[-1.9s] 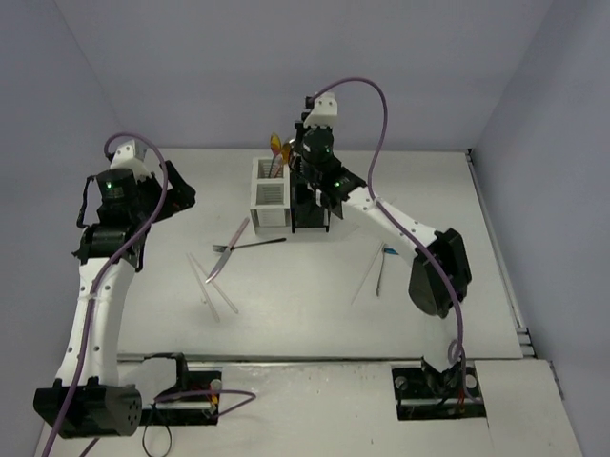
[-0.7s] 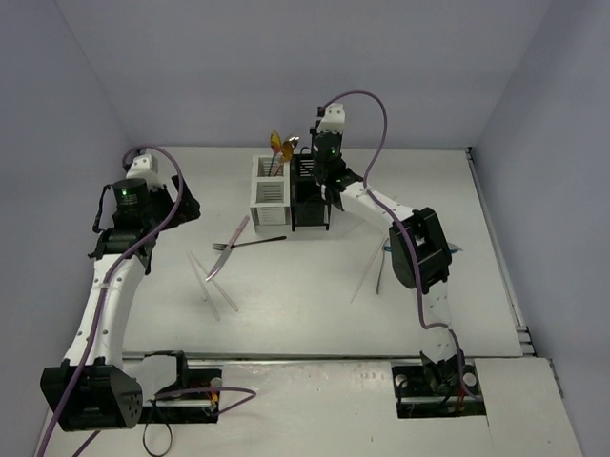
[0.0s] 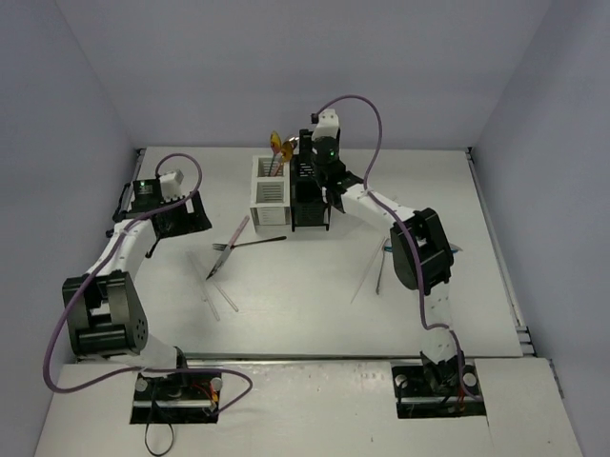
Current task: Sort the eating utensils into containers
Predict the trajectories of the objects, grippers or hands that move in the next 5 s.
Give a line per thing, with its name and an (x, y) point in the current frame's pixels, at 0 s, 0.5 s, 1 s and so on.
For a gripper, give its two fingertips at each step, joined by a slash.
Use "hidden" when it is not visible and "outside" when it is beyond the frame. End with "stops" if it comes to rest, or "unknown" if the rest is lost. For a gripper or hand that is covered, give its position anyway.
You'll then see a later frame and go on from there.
black fork: (249, 244) (249, 244) (249, 244) (249, 244) (251, 245) (235, 238) (216, 226) (233, 228) (248, 257) (253, 261) (248, 261)
pink-handled knife: (228, 249) (228, 249) (228, 249) (228, 250) (228, 250) (237, 238) (252, 222) (252, 222) (252, 222) hidden (252, 222)
robot's left gripper: (185, 230)/(210, 225) (207, 237)/(216, 233) (211, 244)/(219, 240) (213, 245)/(219, 243) (218, 248)/(220, 247) (200, 223)/(202, 223) (185, 214)/(187, 215) (202, 214)/(204, 215) (219, 235)/(220, 238) (234, 240)/(234, 243) (234, 240)/(234, 243)
robot's right gripper: (304, 143)/(321, 142) (313, 135)/(335, 128) (323, 145)/(345, 137) (323, 146)/(344, 138) (322, 146)/(342, 138) (322, 149)/(341, 140) (311, 161)/(344, 140) (277, 209)/(283, 197) (243, 255)/(247, 246) (234, 262)/(237, 253) (247, 256)/(251, 246)

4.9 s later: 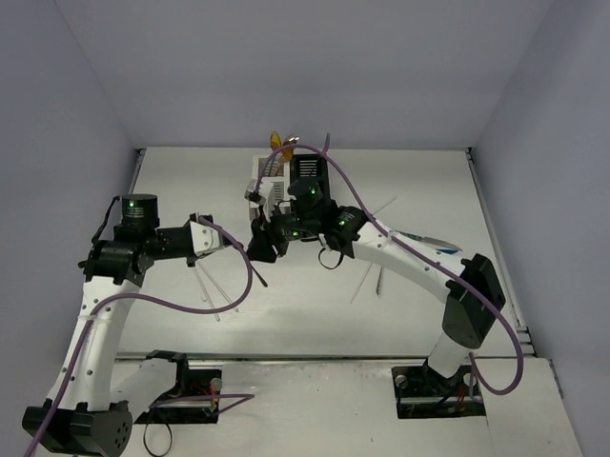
black fork: (248, 261) (247, 264) (244, 263) (255, 255) (321, 174) (336, 113) (323, 131) (319, 157) stops
robot's left gripper: (234, 240)/(234, 243) (236, 241)/(236, 244) (236, 239)/(236, 242) (230, 220)/(238, 260) (186, 191)/(218, 214) (182, 210)/(215, 220) (182, 218)/(216, 227) (183, 217)/(216, 226) (182, 215)/(215, 224) (180, 218)/(214, 228) (182, 223)/(215, 232)
robot's right gripper: (244, 257)/(248, 247) (243, 252)/(247, 240) (235, 251)/(235, 247) (243, 256)/(244, 253) (302, 170)/(304, 168) (343, 101)/(345, 100) (331, 117)/(334, 117) (322, 137)/(333, 136) (342, 156)/(351, 154) (375, 229)/(380, 228) (371, 247)/(378, 247)

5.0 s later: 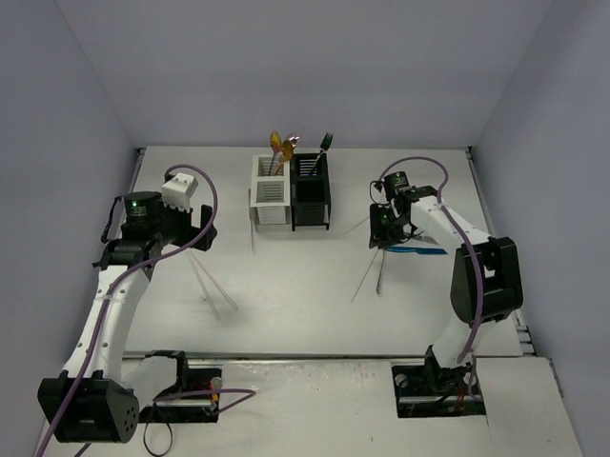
silver fork: (382, 264) (382, 264) (382, 264) (381, 267) (362, 233) (339, 190) (317, 148) (307, 149) (301, 159) stops
robot's left gripper: (182, 223)/(215, 232) (185, 227)/(217, 236) (186, 226)/(218, 235) (186, 227)/(218, 235) (185, 229)/(217, 237) (192, 226)/(224, 232) (194, 221)/(225, 225) (195, 219)/(225, 223) (196, 225)/(221, 225) (222, 246)/(243, 247) (239, 238)/(257, 239)
robot's right gripper: (371, 247)/(378, 247) (375, 246)/(383, 247) (380, 246)/(388, 247) (376, 246)/(379, 247) (367, 225)/(370, 225) (348, 108)/(350, 108) (311, 120)/(313, 120) (307, 122)/(311, 122) (307, 130)/(321, 129) (375, 100)/(394, 99) (380, 126)/(399, 125)

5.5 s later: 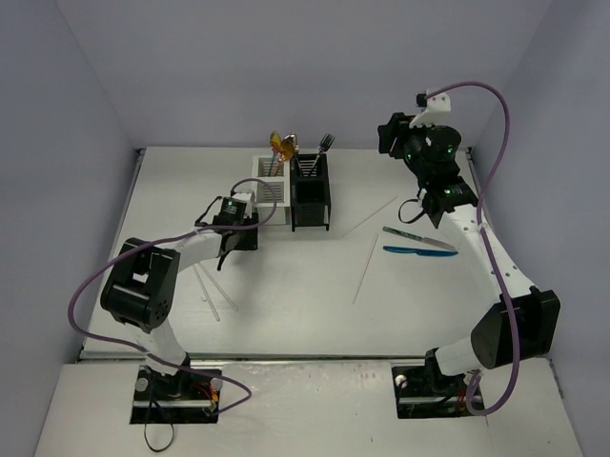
pink-handled knife: (252, 222) (249, 222) (220, 219) (204, 245) (219, 279) (222, 286) (222, 286) (222, 286) (225, 280) (242, 255) (246, 277)
white chopstick: (203, 287) (203, 287) (203, 287) (199, 290) (191, 296) stops
white chopstick: (213, 282) (213, 282) (213, 282) (211, 284) (204, 290) stops
robot's left gripper: (245, 242)/(256, 243) (247, 238)/(249, 238) (211, 226)/(213, 226) (196, 219)/(198, 219) (200, 213)/(202, 214) (187, 227)/(206, 235) (212, 272)/(228, 275) (217, 273)/(227, 274) (225, 266)/(228, 266) (248, 244)/(250, 243) (249, 265)/(251, 264)
robot's right gripper: (381, 126)/(400, 125) (385, 128)/(404, 127) (388, 134)/(406, 133) (372, 148)/(385, 143) (319, 182)/(329, 170) (312, 205)/(323, 193) (342, 191)/(359, 179) (349, 189)/(366, 179) (342, 194)/(352, 183) (299, 221)/(301, 203) (269, 281)/(261, 270)

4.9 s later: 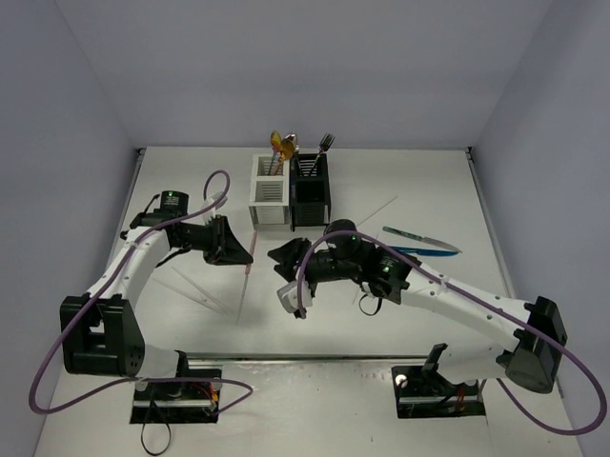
pink-handled knife: (247, 275) (242, 284) (240, 288) (241, 288) (243, 284) (259, 226) (267, 158) hidden (283, 176) stops
robot's left gripper: (251, 262)/(253, 260) (245, 271)/(248, 271) (244, 272)/(247, 272) (247, 273)/(249, 272) (219, 265)/(244, 252) (158, 232)/(181, 212) (165, 241)/(186, 220) (168, 243)/(189, 223) (169, 241)/(190, 223) (179, 230)/(204, 221) (192, 226)/(216, 226)
robot's right gripper: (273, 267)/(267, 255) (265, 302)/(253, 291) (254, 299)/(239, 288) (240, 288)/(237, 286) (240, 288)/(238, 286) (261, 203)/(262, 199) (265, 144)/(268, 143) (269, 157)/(272, 156) (270, 164)/(284, 160) (422, 168)/(436, 158) (416, 229)/(420, 223)

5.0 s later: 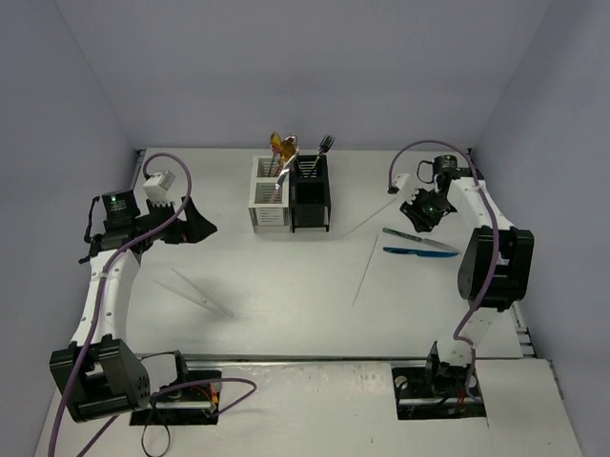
green-handled knife: (421, 239) (421, 239) (421, 239) (425, 220) (398, 224) (369, 245) (361, 254) (358, 253) (354, 260) hidden hidden
robot's left gripper: (192, 226)/(216, 226) (194, 227)/(218, 227) (191, 225)/(216, 225) (178, 203)/(206, 208) (220, 188)/(233, 227) (331, 246)/(309, 267) (365, 261)/(343, 275) (366, 268)/(361, 272) (365, 270)/(363, 271) (358, 251)/(357, 253) (286, 166)/(288, 167)
robot's right gripper: (416, 229)/(420, 223) (412, 239)/(414, 232) (412, 240)/(413, 236) (415, 225)/(417, 222) (380, 205)/(383, 203) (361, 237)/(363, 237) (355, 243)/(357, 244) (352, 241)/(355, 243) (342, 236)/(359, 244) (376, 184)/(397, 186) (390, 182)/(414, 182)

